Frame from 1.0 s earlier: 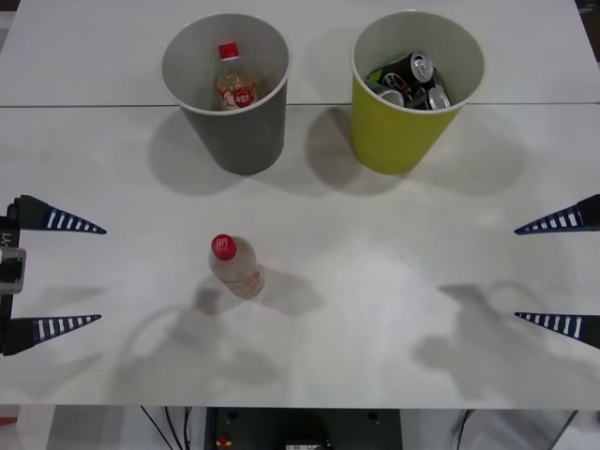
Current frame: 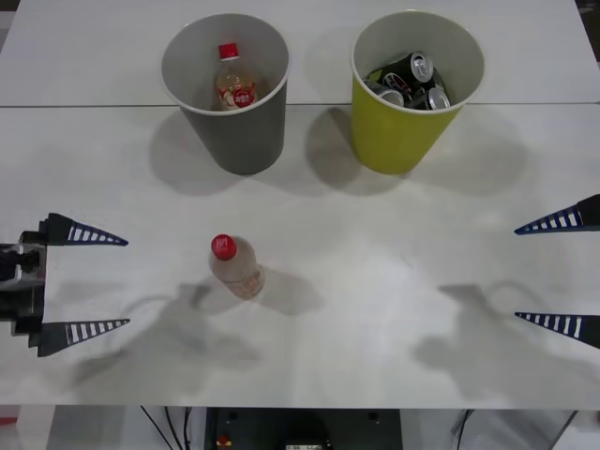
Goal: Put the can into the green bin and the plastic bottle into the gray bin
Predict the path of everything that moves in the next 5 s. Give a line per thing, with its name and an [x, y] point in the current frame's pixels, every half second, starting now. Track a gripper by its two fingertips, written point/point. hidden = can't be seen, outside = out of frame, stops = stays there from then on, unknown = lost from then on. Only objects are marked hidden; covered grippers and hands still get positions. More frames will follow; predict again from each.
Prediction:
clear plastic bottle with red cap: [237, 268] [237, 268] [237, 268] [237, 268] [237, 268] [237, 267] [237, 266] [242, 263] [234, 250] [201, 232] [157, 192]
robot's left gripper: [124, 320]/[123, 249] [152, 320]/[146, 253] [182, 318]/[172, 254] [210, 305]/[196, 243] [233, 301]/[219, 241] [256, 295]/[241, 236] [267, 286]/[255, 240] [263, 268]/[259, 254] [253, 258]/[249, 245] [218, 241]/[214, 228] [176, 199]/[169, 187]

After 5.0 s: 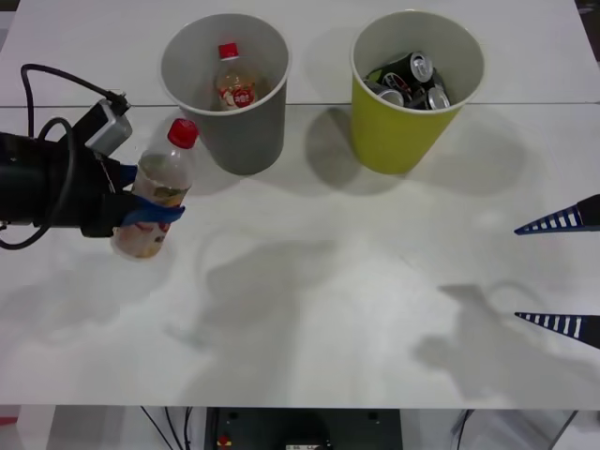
clear plastic bottle with red cap: [157, 192] [156, 125] [171, 44] [190, 8] [204, 7] [218, 6] [223, 15] [216, 38] [208, 61] [207, 67] [207, 67]
robot's left gripper: [176, 199]/[169, 187] [176, 128]/[167, 116] [192, 42]/[183, 32] [211, 13]/[201, 5] [224, 28]/[214, 21] [238, 13]/[227, 7] [248, 0]/outside [269, 14]/outside [211, 29]/[174, 6] [145, 116]/[118, 72] [122, 217]/[109, 151]

